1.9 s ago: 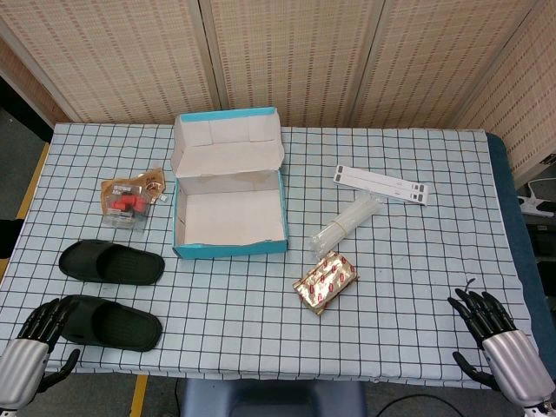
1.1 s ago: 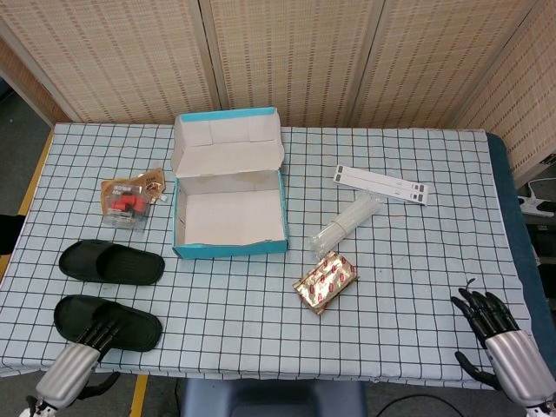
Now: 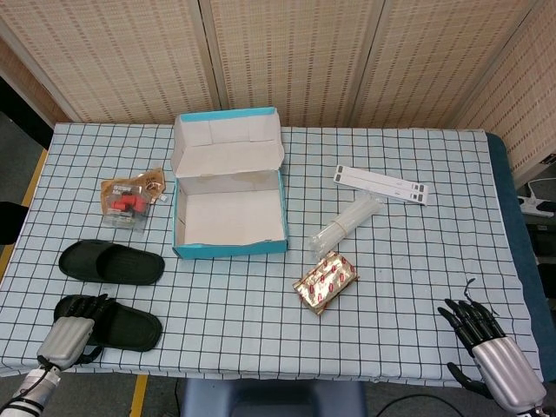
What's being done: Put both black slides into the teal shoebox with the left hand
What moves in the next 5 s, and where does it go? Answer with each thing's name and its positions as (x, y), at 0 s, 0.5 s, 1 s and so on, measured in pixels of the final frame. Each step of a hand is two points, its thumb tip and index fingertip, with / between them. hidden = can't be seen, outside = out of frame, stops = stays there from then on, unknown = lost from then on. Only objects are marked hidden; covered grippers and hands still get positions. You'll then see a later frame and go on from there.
black slide sandal: (108, 323) (105, 319) (101, 317) (120, 301) (166, 244) (218, 209) (242, 192) (237, 200) (226, 205) (220, 209) (232, 216)
teal shoebox: (229, 184) (229, 184) (229, 184) (229, 184) (229, 184) (229, 184) (229, 184) (228, 184) (220, 183) (217, 180) (225, 187)
left robot hand: (101, 347)/(115, 299) (100, 340)/(106, 301) (96, 341)/(101, 300) (111, 325)/(120, 282) (149, 263)/(166, 227) (193, 220)/(214, 191) (218, 200)/(239, 175) (218, 211)/(236, 184) (211, 220)/(225, 189) (217, 228)/(227, 195) (218, 231)/(238, 191)
right robot hand: (448, 364)/(438, 308) (449, 363)/(440, 308) (450, 365)/(440, 309) (450, 364)/(440, 308) (452, 354)/(443, 299) (452, 346)/(444, 292) (454, 341)/(448, 287) (454, 343)/(447, 289) (450, 348)/(440, 294) stops

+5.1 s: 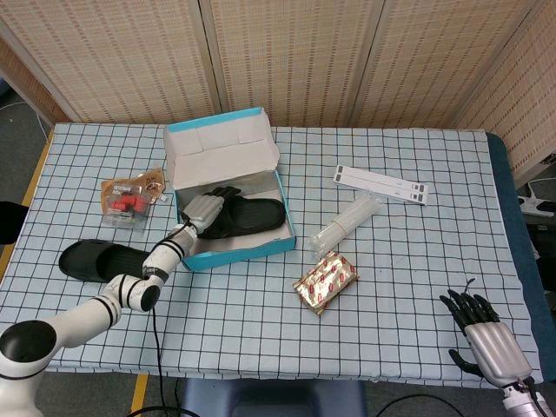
black slide sandal: (111, 262) (111, 262) (111, 262) (111, 262) (109, 262) (106, 261) (106, 258) (109, 248) (175, 235) (233, 233) (247, 230)
left robot hand: (218, 231)/(241, 190) (200, 233)/(219, 188) (158, 261)/(171, 213) (122, 285)/(136, 240) (105, 285)/(118, 243) (103, 281)/(114, 241) (98, 277)/(108, 240) (97, 269)/(106, 228) (149, 248)/(172, 215) (203, 238)/(227, 213) (218, 233)/(243, 211)
right robot hand: (450, 350)/(440, 297) (449, 353)/(438, 298) (447, 356)/(436, 301) (445, 360)/(433, 304) (445, 361)/(433, 305) (445, 361)/(432, 305) (445, 361)/(432, 306) (443, 362)/(430, 307) (441, 361)/(427, 307) (447, 357)/(435, 303) (452, 355)/(440, 301)

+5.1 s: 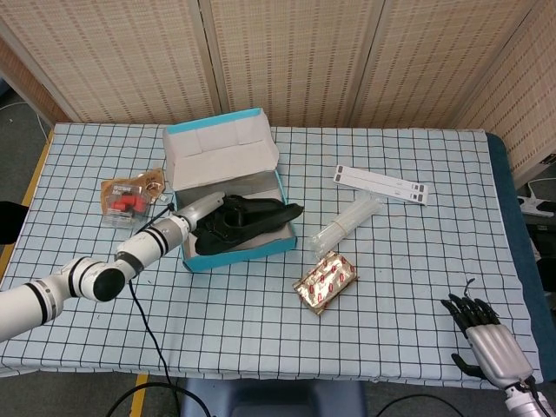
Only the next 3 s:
black slide sandal: (246, 229) (237, 237) (228, 247) (227, 253) (238, 248) (245, 242) (247, 242)
left robot hand: (217, 233)/(242, 211) (214, 239)/(236, 216) (209, 247)/(230, 228) (211, 255)/(233, 239) (218, 253)/(240, 232) (218, 250)/(243, 216) (213, 247)/(242, 203)

